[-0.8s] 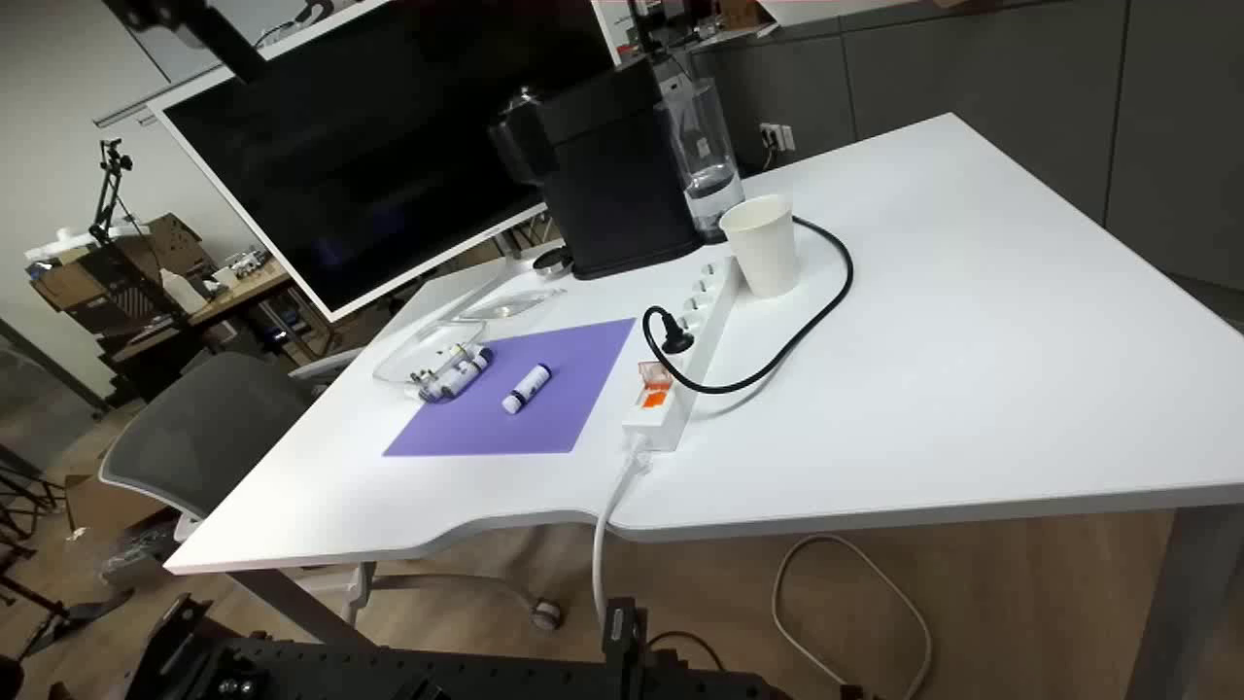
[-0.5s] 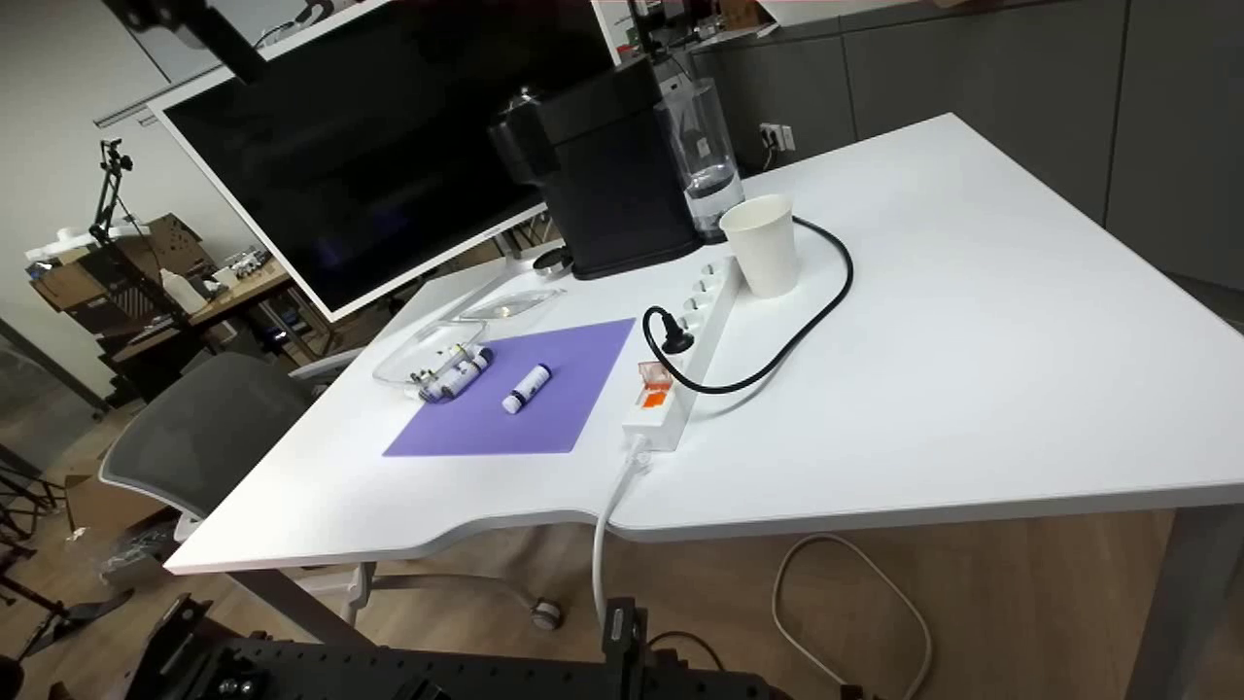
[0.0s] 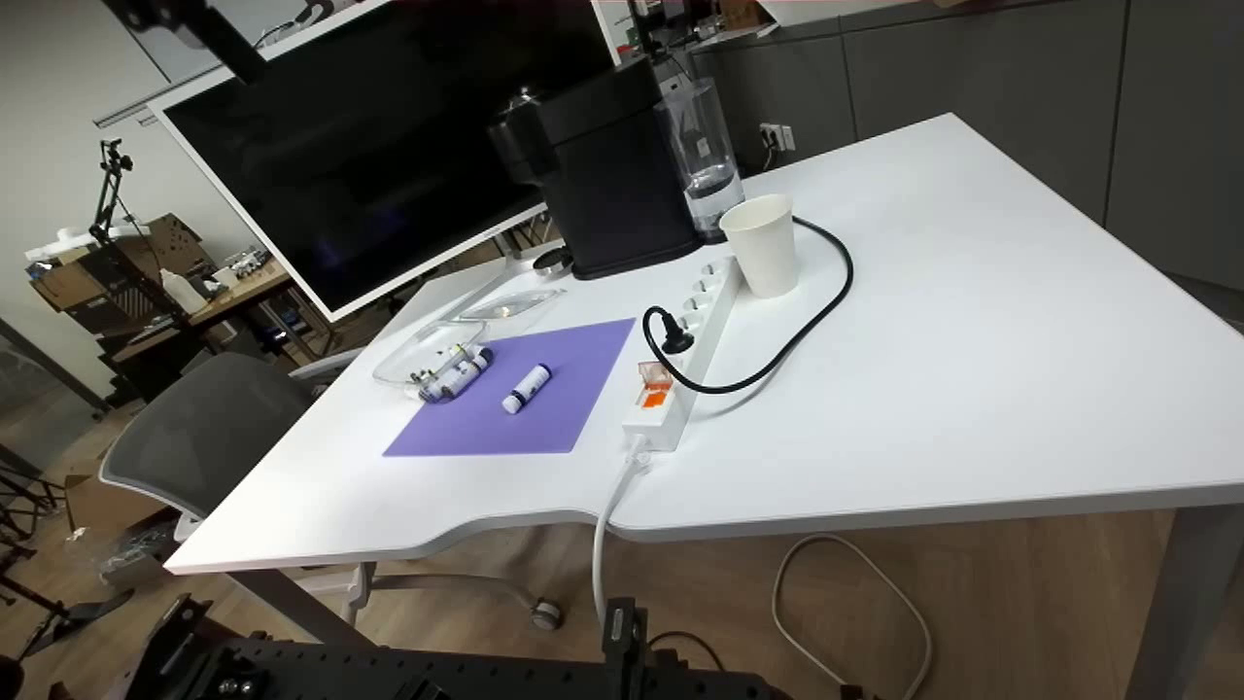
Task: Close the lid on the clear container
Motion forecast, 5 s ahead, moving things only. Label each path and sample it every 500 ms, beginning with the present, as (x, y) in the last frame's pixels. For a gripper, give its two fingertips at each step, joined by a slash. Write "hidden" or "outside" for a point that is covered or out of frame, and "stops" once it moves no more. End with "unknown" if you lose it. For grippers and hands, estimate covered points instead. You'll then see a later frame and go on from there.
gripper: outside/(267, 69) outside/(320, 60) (507, 136)/(437, 155) (493, 229)/(434, 213) (495, 240)/(439, 217) (533, 249)/(483, 223) (553, 295)/(513, 267) (548, 314)/(512, 286) (540, 329)/(504, 301) (536, 335)/(500, 307) (529, 322)/(491, 293)

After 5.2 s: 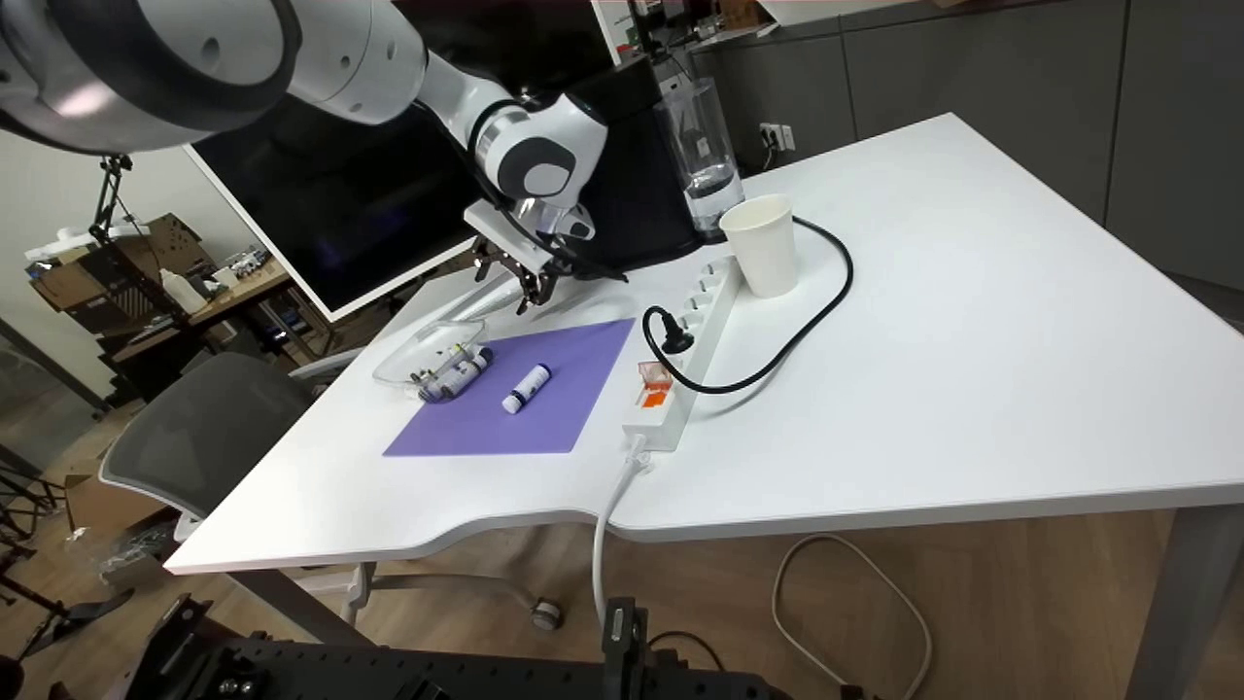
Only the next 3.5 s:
clear plastic container with hinged lid: (457, 340) (449, 332) (438, 323) (423, 332) (407, 348) (403, 351) (404, 363) (403, 384)
gripper: (522, 314)/(484, 284) (508, 286)/(463, 258) (475, 272)/(425, 243) (446, 277)/(391, 248) (437, 289)/(375, 268) (445, 287)/(379, 286) (424, 295)/(355, 297) (386, 314)/(309, 309)

